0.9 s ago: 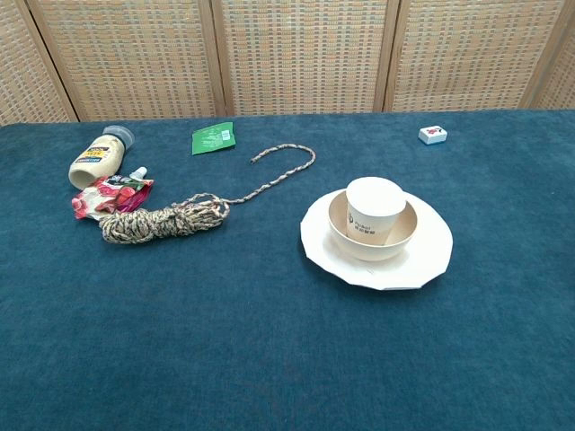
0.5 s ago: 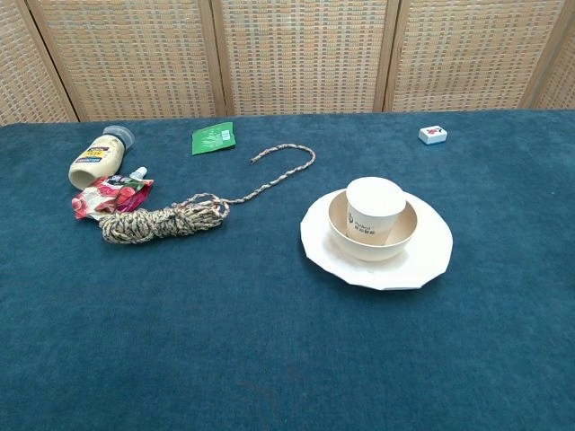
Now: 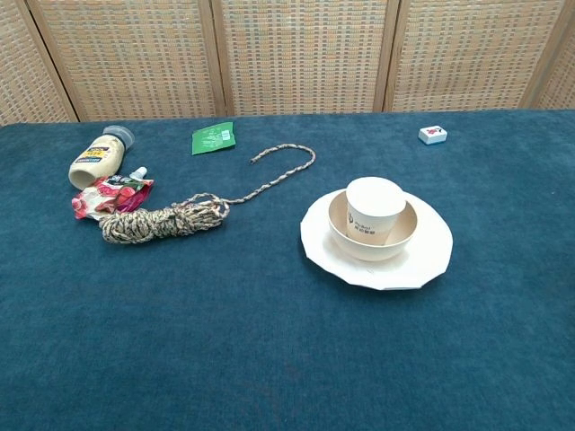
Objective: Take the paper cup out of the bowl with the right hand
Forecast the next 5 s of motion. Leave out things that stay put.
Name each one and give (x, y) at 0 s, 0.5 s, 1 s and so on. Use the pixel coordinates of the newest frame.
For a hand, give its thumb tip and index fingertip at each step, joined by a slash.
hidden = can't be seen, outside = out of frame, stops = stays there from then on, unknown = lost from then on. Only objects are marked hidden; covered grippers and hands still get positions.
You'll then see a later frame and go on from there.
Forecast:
white paper cup: (374, 213) (374, 213) (374, 213) (374, 213) (376, 216) (374, 209) (412, 150) (502, 149) (528, 179) (533, 187) (531, 189)
right robot hand: outside (498, 208)/(445, 115) (453, 214)/(406, 135) (412, 222)/(370, 156) (396, 229)/(363, 175) (389, 221)/(367, 175) (427, 160)/(410, 111) (516, 158)/(504, 113) (541, 186)/(527, 138) (545, 191)/(519, 120) outside

